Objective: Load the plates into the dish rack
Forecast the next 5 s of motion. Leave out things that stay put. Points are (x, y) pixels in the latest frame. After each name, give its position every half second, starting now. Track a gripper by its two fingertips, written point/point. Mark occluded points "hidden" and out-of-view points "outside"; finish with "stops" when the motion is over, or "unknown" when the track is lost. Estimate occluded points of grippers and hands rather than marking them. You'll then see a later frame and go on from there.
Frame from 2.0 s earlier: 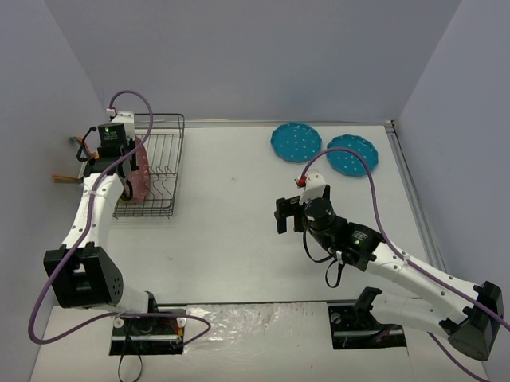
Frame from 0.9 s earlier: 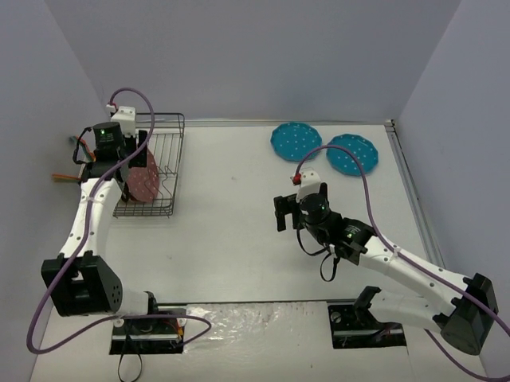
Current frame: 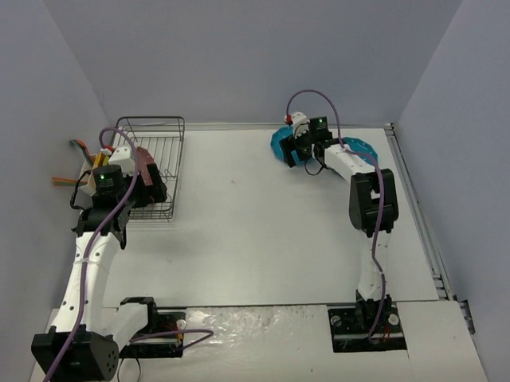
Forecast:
blue polka-dot plate: (296, 142) (296, 142) (292, 160) (277, 188) (258, 217) (256, 218) (255, 216) (253, 214) (206, 170) (153, 162) (145, 160)
robot's left gripper: (134, 190)/(165, 185) (142, 189)/(171, 183) (164, 190)/(192, 185) (200, 212)/(225, 202) (205, 216)/(227, 200) (220, 220)/(240, 204) (239, 217)/(245, 212) (238, 215)/(243, 211) (195, 165)/(202, 165) (134, 150)/(141, 151) (134, 149)/(141, 151)
robot's right gripper: (285, 158)/(302, 147) (282, 171)/(296, 160) (286, 172)/(289, 169) (252, 214)/(254, 211) (241, 235)/(244, 233) (241, 228)/(243, 226) (242, 228)/(244, 226) (239, 225)/(258, 212) (262, 208)/(290, 193) (268, 209)/(297, 195) (271, 211)/(301, 198)

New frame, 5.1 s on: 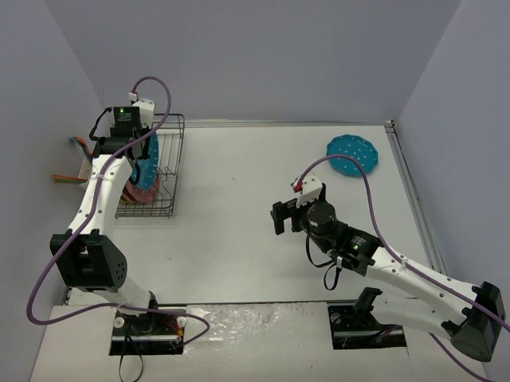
blue polka-dot plate: (144, 159) (144, 162) (148, 169) (149, 173) stops
blue polka-dot plate: (352, 155) (352, 155) (352, 155) (352, 155) (352, 155) (352, 155) (352, 156) (349, 153) (323, 166) (293, 189) (272, 204)
robot's left gripper: (133, 149)/(140, 150) (131, 151)/(138, 152) (139, 161)/(145, 162) (130, 156)/(153, 159) (119, 149)/(153, 147) (124, 180)/(157, 177) (125, 181)/(158, 178) (126, 181)/(159, 178) (162, 185)/(191, 180) (220, 217)/(244, 209) (235, 226)/(256, 214)
robot's right gripper: (272, 211)/(301, 198) (272, 211)/(302, 198) (273, 210)/(303, 198) (274, 210)/(303, 199) (308, 175)/(338, 177) (354, 160)/(377, 174) (361, 164)/(377, 176) (368, 163)/(373, 167) (353, 171)/(355, 172) (308, 196)/(310, 197) (297, 201)/(299, 201)

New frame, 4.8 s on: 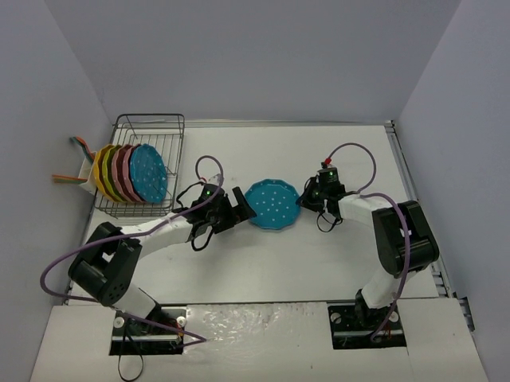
blue polka-dot plate: (273, 205) (270, 203) (265, 201) (266, 201) (266, 202) (265, 201) (262, 205) (248, 196) (214, 168) (167, 156) (153, 160)
robot's left gripper: (233, 224)/(255, 213) (245, 221)/(263, 207) (249, 221)/(265, 205) (250, 218)/(257, 210) (248, 217)/(251, 212) (246, 208)/(248, 205) (237, 207)/(241, 204) (227, 196)/(232, 194) (187, 161)/(193, 159) (137, 143)/(143, 143) (132, 144)/(138, 145)
robot's right gripper: (298, 202)/(299, 203) (295, 202)/(297, 203) (289, 201)/(291, 203) (289, 207)/(291, 209) (286, 210)/(288, 212) (282, 210)/(290, 218) (282, 194)/(301, 206) (293, 182)/(315, 189) (301, 183)/(324, 190) (302, 186)/(325, 192) (301, 188)/(324, 193)

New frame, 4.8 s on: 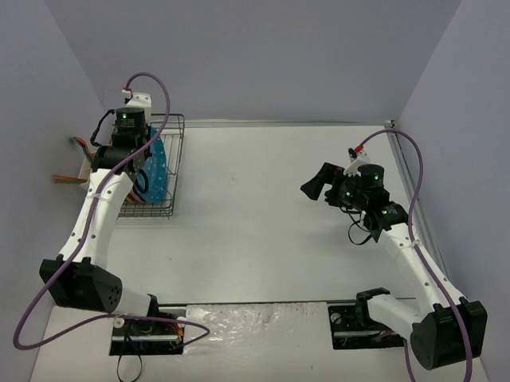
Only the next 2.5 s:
blue polka-dot plate: (153, 159) (154, 161) (158, 168) (159, 171) stops
robot's left gripper: (130, 144)/(136, 145) (133, 141)/(139, 142) (142, 152)/(147, 153) (142, 154)/(150, 156) (117, 140)/(149, 142) (64, 188)/(110, 178)
robot's right gripper: (302, 187)/(325, 192) (300, 190)/(323, 196) (300, 193)/(322, 198) (299, 193)/(321, 198) (303, 189)/(325, 193) (339, 162)/(371, 164)

